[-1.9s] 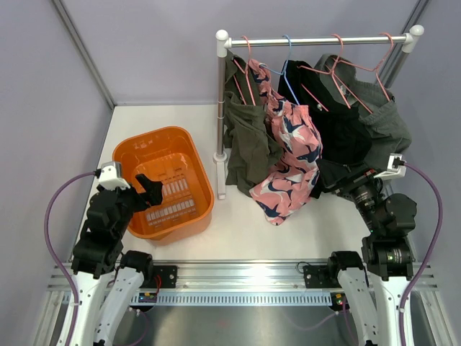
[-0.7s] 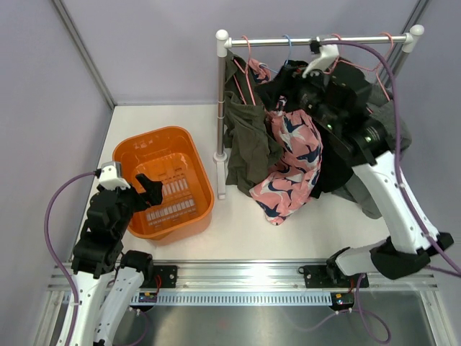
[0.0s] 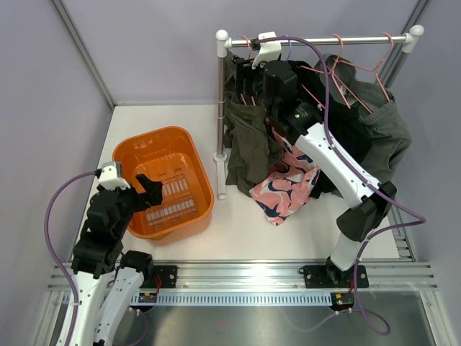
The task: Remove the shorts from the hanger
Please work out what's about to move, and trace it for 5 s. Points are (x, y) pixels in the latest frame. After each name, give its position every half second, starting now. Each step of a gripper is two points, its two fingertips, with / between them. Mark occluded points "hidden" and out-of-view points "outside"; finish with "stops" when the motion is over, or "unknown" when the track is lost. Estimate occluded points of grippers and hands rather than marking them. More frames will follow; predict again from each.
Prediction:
olive green shorts: (250, 130) (250, 130) (250, 130) (250, 130) (249, 129) (253, 128) (266, 147) (289, 197) (286, 213) stops
pink wire hanger: (246, 78) (246, 78) (246, 78) (246, 78) (246, 77) (256, 78) (273, 101) (288, 150) (279, 164) stops
pink patterned shorts: (288, 153) (288, 153) (288, 153) (288, 153) (288, 153) (291, 155) (299, 159) (290, 143) stops
blue wire hanger: (286, 83) (286, 83) (286, 83) (286, 83) (286, 83) hidden hidden (297, 86) stops
robot's left gripper: (135, 188)/(160, 182) (136, 188)/(161, 182) (136, 188)/(161, 182) (136, 189)/(161, 184) (137, 189)/(162, 184) (137, 189)/(162, 184) (139, 189)/(164, 185) (170, 167)/(192, 171) (229, 158)/(255, 169) (238, 154)/(264, 164) (252, 159)/(259, 162)
robot's right gripper: (236, 73)/(257, 69) (235, 66)/(251, 63) (237, 67)/(250, 64) (236, 69)/(248, 67) (243, 68)/(243, 68) (252, 66)/(252, 66) (269, 90)/(269, 90) (283, 142)/(283, 142) (273, 153)/(273, 153) stops

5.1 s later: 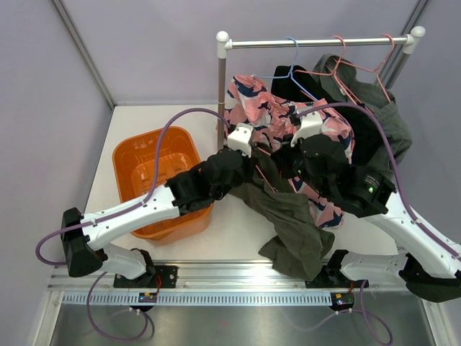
olive green shorts: (285, 213) (284, 208) (286, 214) (289, 227) (268, 234) (180, 131) (142, 156) (174, 177) (171, 193) (170, 197) (170, 197)
pink wire hanger: (279, 164) (277, 157) (280, 159) (284, 158) (291, 156) (315, 154) (317, 161) (316, 166) (305, 166) (284, 119) (262, 94)
robot's left gripper: (255, 158)/(256, 158) (235, 143)/(235, 143) (242, 146)/(242, 146) (270, 183)/(270, 183) (267, 200)/(267, 200) (66, 34)/(66, 34) (169, 110)/(169, 110) (151, 123)/(151, 123) (143, 178)/(165, 166) (146, 170)/(169, 163) (145, 177)/(169, 175)
robot's right gripper: (274, 154)/(274, 154) (279, 156)/(279, 156) (284, 156)/(284, 156) (285, 146)/(285, 146) (290, 119)/(290, 119) (315, 124)/(315, 124) (317, 131)/(317, 131) (317, 138)/(317, 138) (297, 138)/(297, 138) (279, 91)/(279, 91) (249, 74)/(249, 74)

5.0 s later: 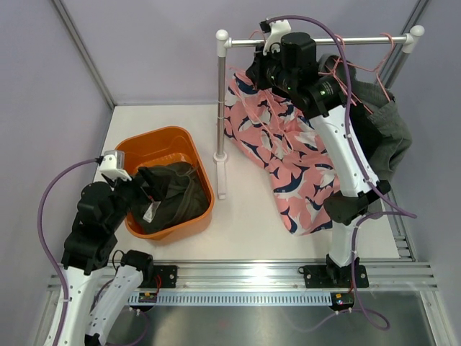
robot's left gripper: (145, 177)/(169, 176) (146, 183)/(170, 181) (132, 175)/(152, 168) (126, 181)/(144, 172) (122, 182)/(140, 173) (117, 186)/(136, 178) (113, 186)/(133, 179) (112, 187)/(132, 181) (116, 187)/(137, 181) (118, 188)/(139, 181) (120, 186)/(143, 180)
robot's right gripper: (248, 73)/(248, 73) (251, 68)/(251, 68) (248, 74)/(248, 74) (253, 79)/(261, 77) (279, 71)/(296, 70) (280, 69)/(296, 69) (278, 70)/(289, 69) (277, 71)/(288, 70) (277, 73)/(288, 72) (275, 73)/(281, 72) (278, 72)/(278, 72)

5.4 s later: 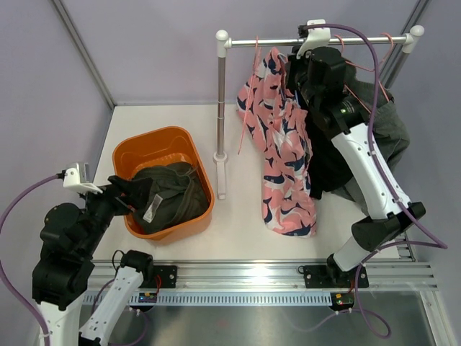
pink wire hanger: (251, 94) (256, 94) (255, 94) (254, 94) (255, 94) (255, 94) (257, 94) (257, 94) (259, 93) (261, 92) (263, 92)
pink patterned shorts: (281, 143) (293, 177) (293, 217) (290, 236) (290, 236) (288, 234) (285, 230) (285, 227) (289, 230) (292, 245) (264, 231)
blue wire hanger: (295, 81) (312, 117) (291, 171) (271, 196) (272, 195) (272, 193) (274, 189) (276, 185) (281, 181) (294, 164) (310, 151)
robot's left gripper: (126, 182)/(150, 177) (141, 176)/(165, 179) (163, 173)/(183, 179) (210, 196)/(229, 206) (230, 183)/(252, 189) (239, 182)/(248, 183) (231, 168)/(231, 168) (240, 167)/(240, 167) (261, 190)/(261, 190) (278, 239)/(278, 239) (241, 163)/(241, 163)
robot's right gripper: (288, 65)/(288, 65) (309, 91)/(309, 91) (273, 174)/(273, 174) (255, 189)/(255, 189) (256, 185)/(256, 185) (257, 180)/(257, 180) (264, 178)/(264, 178) (274, 177)/(274, 177) (281, 170)/(281, 170) (288, 139)/(288, 139) (311, 122)/(311, 122)

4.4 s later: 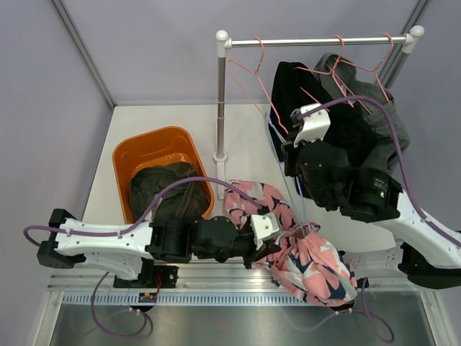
pink patterned shorts: (294, 245) (280, 247) (162, 126) (164, 171) (168, 185) (167, 190) (162, 190) stops
blue wire hanger: (291, 166) (310, 150) (310, 158) (309, 166) (320, 174) (323, 180) (317, 179) (307, 141) (295, 104) (288, 90) (291, 91)
robot's left gripper: (280, 246)/(280, 246) (251, 181)/(251, 181) (75, 35)/(76, 35) (173, 102)/(173, 102) (142, 150)/(142, 150) (153, 186)/(163, 172) (122, 152)/(140, 136) (132, 156)/(153, 149) (140, 180)/(163, 177) (142, 187)/(165, 185) (142, 187)/(165, 185)
robot's right gripper: (285, 145)/(285, 145) (311, 120)/(311, 120) (308, 130)/(308, 130) (306, 138)/(306, 138) (317, 145)/(317, 145) (320, 151)/(320, 151) (311, 149)/(311, 149) (304, 111)/(304, 111) (289, 75)/(289, 75) (279, 63)/(279, 63) (278, 73)/(285, 71)

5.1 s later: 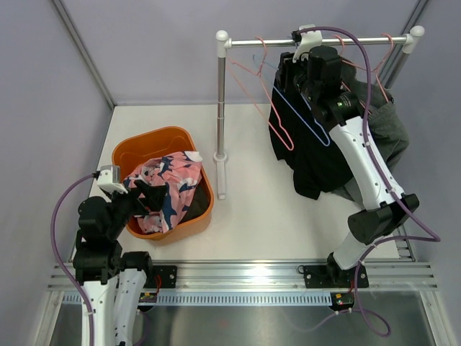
pink wire hanger: (263, 94) (263, 94) (263, 94) (264, 93) (261, 93) (256, 93) stops
blue wire hanger: (292, 92) (290, 88) (290, 89) (290, 90) (288, 92) (289, 93) (283, 93) (285, 92) (282, 90) (284, 91) (285, 92)
black shorts: (317, 130) (317, 130) (317, 129) (315, 128) (308, 125) (312, 131) (324, 172) (307, 220) (295, 225) stops
pink wire hanger: (333, 85) (333, 85) (332, 85) (331, 84) (328, 81) (334, 87) (339, 131) (300, 191) (278, 202) (276, 197) (277, 196)
robot's left gripper: (142, 187)/(165, 185) (145, 187)/(167, 185) (145, 185)/(168, 184) (145, 185)/(168, 184) (146, 185)/(169, 185) (145, 185)/(169, 185) (146, 185)/(169, 184) (164, 184)/(185, 186) (218, 188)/(242, 199) (187, 172)/(211, 171) (163, 185)/(175, 178)
robot's right gripper: (277, 75)/(290, 72) (312, 75)/(332, 74) (328, 73)/(348, 76) (318, 70)/(333, 72) (324, 70)/(324, 70) (333, 70)/(333, 70) (342, 116)/(342, 116) (289, 190)/(289, 190) (265, 193)/(265, 193) (270, 187)/(270, 187) (270, 187)/(270, 187)

